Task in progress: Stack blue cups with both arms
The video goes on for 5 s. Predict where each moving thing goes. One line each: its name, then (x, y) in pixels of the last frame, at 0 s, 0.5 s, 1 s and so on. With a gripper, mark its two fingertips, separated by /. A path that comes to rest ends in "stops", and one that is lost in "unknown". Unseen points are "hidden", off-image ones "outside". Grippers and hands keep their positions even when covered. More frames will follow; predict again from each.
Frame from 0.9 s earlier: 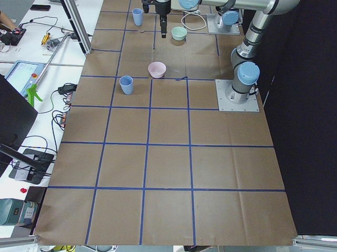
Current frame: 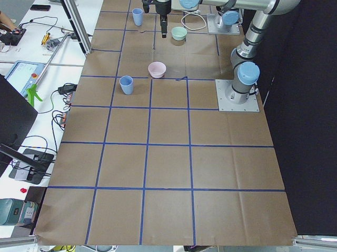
blue cup: (126, 85) (126, 85) (126, 85) (126, 85) (126, 85) (126, 85) (126, 80) (126, 76) (132, 59) (137, 45) (137, 44)
right gripper: (164, 38)/(164, 36) (160, 43)/(160, 42) (153, 51)/(153, 49) (137, 64)/(138, 61) (124, 76)/(125, 72) (124, 83)/(125, 79) (125, 78)/(126, 75) (125, 73)/(126, 71) (132, 55)/(132, 54) (137, 41)/(138, 39) (138, 39)/(139, 36)

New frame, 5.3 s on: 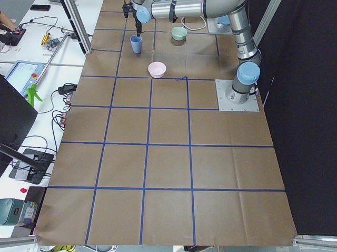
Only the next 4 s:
blue cup: hidden hidden (128, 16) (132, 24) (135, 32) (135, 35) (136, 38) stops
right gripper: (138, 36)/(139, 33) (144, 32)/(145, 30) (150, 28)/(150, 26) (156, 31)/(156, 29) (162, 34)/(162, 32) stops
left gripper: outside outside (130, 10)/(130, 8) (133, 18)/(133, 16) (135, 26)/(135, 24) (133, 27)/(134, 25) (132, 28)/(132, 25) outside outside

